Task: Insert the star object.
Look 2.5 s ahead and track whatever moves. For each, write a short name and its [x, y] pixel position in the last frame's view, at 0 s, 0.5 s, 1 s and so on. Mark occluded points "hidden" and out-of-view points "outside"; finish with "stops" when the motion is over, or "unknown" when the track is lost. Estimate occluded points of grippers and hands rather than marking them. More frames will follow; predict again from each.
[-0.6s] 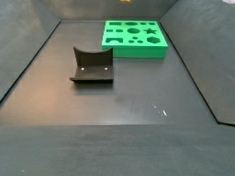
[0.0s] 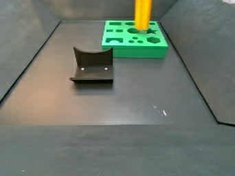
yellow star peg: [143, 15] [148, 17] [154, 16] stops

